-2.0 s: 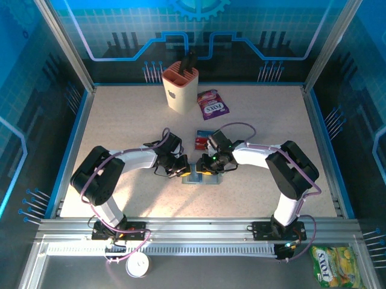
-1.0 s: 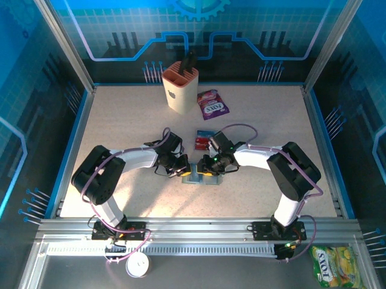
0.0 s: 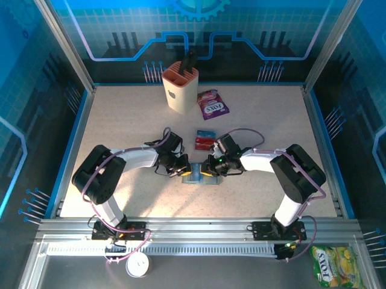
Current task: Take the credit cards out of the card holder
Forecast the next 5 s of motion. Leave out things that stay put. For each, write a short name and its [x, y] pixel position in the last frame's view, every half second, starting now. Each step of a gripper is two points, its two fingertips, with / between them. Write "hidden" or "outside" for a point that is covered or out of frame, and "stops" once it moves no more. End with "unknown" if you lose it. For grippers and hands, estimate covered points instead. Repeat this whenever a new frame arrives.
blue credit card: [196, 172] [201, 168] [206, 164] [211, 152] [213, 141] [209, 128] [208, 130] [206, 133] hidden hidden hidden
robot's right gripper: [201, 172]/[203, 172] [204, 171]/[204, 172] [211, 168]/[211, 168] [215, 151]/[215, 151] [216, 141]/[216, 140] [212, 126]/[212, 126] [210, 130]/[210, 129] [212, 133]/[213, 130] [205, 145]/[208, 142] [195, 157]/[198, 156] [194, 166]/[195, 166]

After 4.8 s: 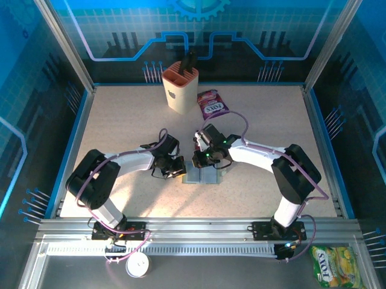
robot's left gripper: [184, 174]/[184, 174] [184, 174]/[184, 174] [184, 175]/[184, 175] [184, 175]/[184, 175] [184, 175]/[184, 175] [183, 173]/[183, 173] [187, 170]/[189, 169] [191, 172]/[194, 170] [193, 171]/[195, 170] [195, 169]/[196, 168] [203, 166]/[204, 165]
robot's right gripper: [195, 164]/[197, 163] [189, 169]/[192, 170] [186, 170]/[192, 171] [189, 173]/[195, 173] [192, 173]/[198, 174] [195, 172]/[201, 174] [196, 172]/[201, 173] [196, 171]/[201, 173] [197, 171]/[200, 173] [199, 170]/[203, 172] [210, 161]/[215, 163]

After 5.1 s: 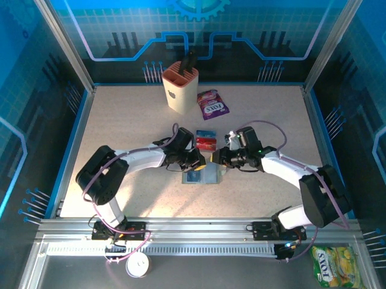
robot's left gripper: [204, 166]/[205, 165] [209, 167]/[211, 165] [211, 163]/[214, 161] [198, 161]/[202, 159] [189, 168]/[190, 167] [187, 172]/[188, 172] [187, 172]/[188, 172] [187, 172]/[187, 172] [186, 173]/[186, 173] [186, 174]/[186, 173] [188, 169]/[188, 169]
robot's right gripper: [211, 160]/[216, 162] [216, 163]/[221, 164] [216, 162]/[221, 164] [207, 162]/[212, 164] [198, 166]/[203, 168] [195, 170]/[200, 171] [195, 173]/[200, 174] [194, 172]/[198, 173] [194, 172]/[199, 173] [196, 172]/[201, 173] [197, 170]/[202, 171]

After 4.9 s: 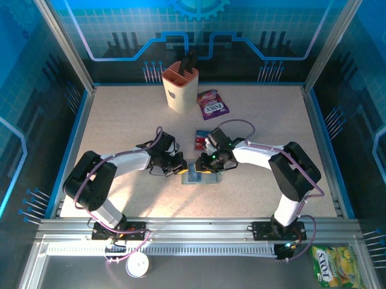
blue credit card: [194, 173] [194, 173] [194, 173] [194, 173] [194, 173] [194, 173] [194, 172] [195, 172] [198, 171] [202, 170] [207, 170]
robot's right gripper: [197, 170]/[202, 171] [197, 170]/[202, 171] [196, 170]/[202, 171] [196, 171]/[202, 173] [196, 171]/[201, 173] [196, 171]/[202, 173] [197, 172]/[201, 173] [199, 171]/[201, 171] [202, 171]/[202, 171] [209, 170]/[209, 170] [211, 169]/[212, 169]

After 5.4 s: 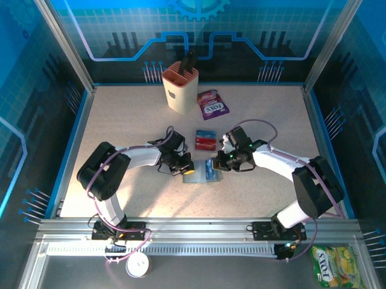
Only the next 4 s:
blue credit card: [210, 169] [211, 153] [212, 137] [210, 133] [208, 133] stops
robot's left gripper: [193, 171]/[193, 171] [192, 171]/[192, 171] [189, 167]/[190, 167] [188, 166]/[189, 166] [185, 167]/[186, 166] [169, 163]/[180, 158] [137, 150]/[157, 145] [121, 144]/[142, 142] [124, 139]/[145, 138]
robot's right gripper: [214, 167]/[214, 167] [215, 148]/[216, 148] [214, 134]/[214, 134] [213, 124]/[213, 124] [212, 128]/[212, 126] [213, 135]/[215, 129] [224, 142]/[238, 128] [245, 143]/[265, 137] [248, 139]/[268, 136]

